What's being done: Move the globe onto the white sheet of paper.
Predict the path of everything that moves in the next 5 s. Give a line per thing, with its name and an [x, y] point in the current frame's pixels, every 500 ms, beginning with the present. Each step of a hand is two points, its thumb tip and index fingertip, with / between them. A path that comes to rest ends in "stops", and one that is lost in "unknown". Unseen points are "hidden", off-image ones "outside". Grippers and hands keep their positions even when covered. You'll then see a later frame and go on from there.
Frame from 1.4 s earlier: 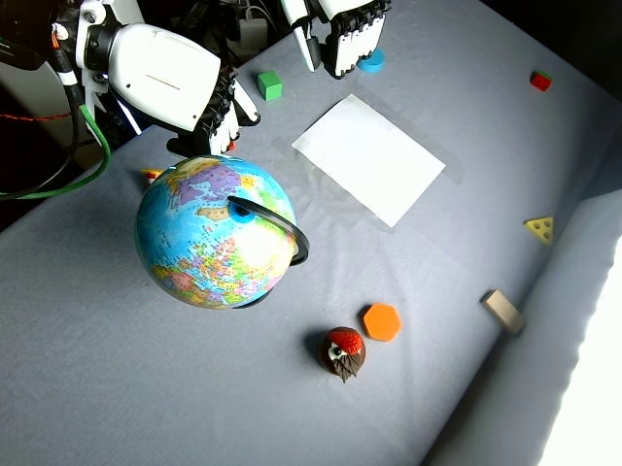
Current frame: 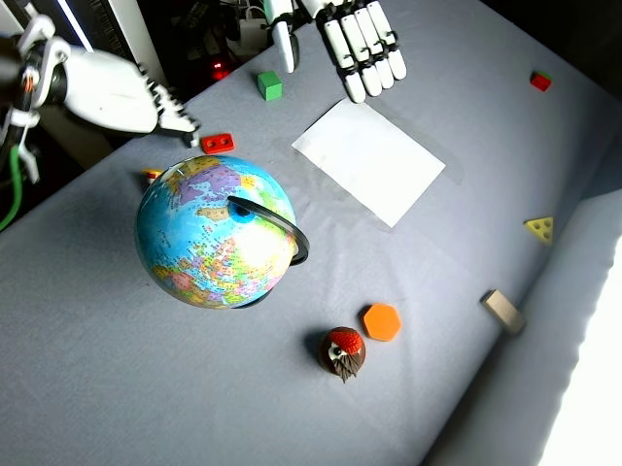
globe on black stand: [220, 232] [220, 232] [220, 232] [220, 232] [220, 232] [249, 219] [299, 197] [341, 176] [371, 153] [402, 131] [408, 116]
left robot hand: [187, 124]/[195, 139] [149, 158]/[177, 170] [127, 200]/[164, 209] [122, 247]/[178, 254] [154, 249]/[206, 263] [192, 240]/[242, 257] [232, 223]/[282, 239] [269, 204]/[316, 220] [299, 182]/[341, 198] [330, 160]/[365, 175] [337, 145]/[370, 160]
right robot hand: [291, 71]/[358, 100] [282, 77]/[347, 108] [274, 88]/[334, 123] [274, 97]/[329, 134] [281, 101]/[334, 137] [282, 102]/[333, 137] [279, 101]/[327, 136] [276, 101]/[323, 136] stops

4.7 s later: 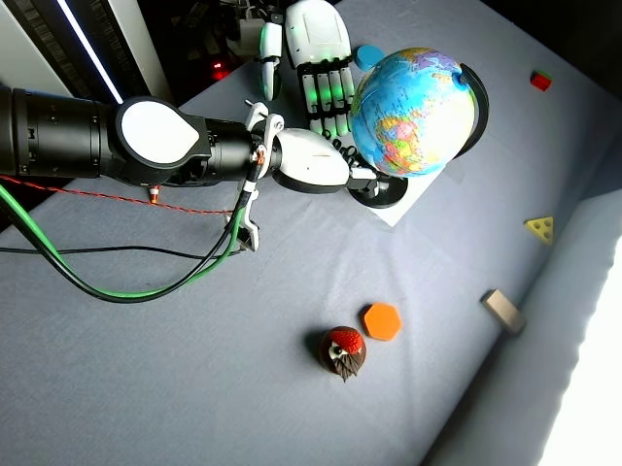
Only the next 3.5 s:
globe on black stand: [414, 122] [403, 112] [399, 109] [397, 108] stops
left robot hand: [342, 151]/[375, 166] [334, 140]/[366, 156] [295, 142]/[331, 171] [248, 148]/[290, 191] [208, 154]/[252, 207] [196, 159]/[232, 205] [184, 165]/[211, 203] [175, 169]/[194, 202]
right robot hand: [269, 99]/[319, 140] [274, 97]/[324, 137] [268, 96]/[319, 135] [260, 94]/[313, 134] [251, 92]/[303, 131] [236, 88]/[283, 119] [222, 85]/[263, 107] [210, 83]/[247, 97]

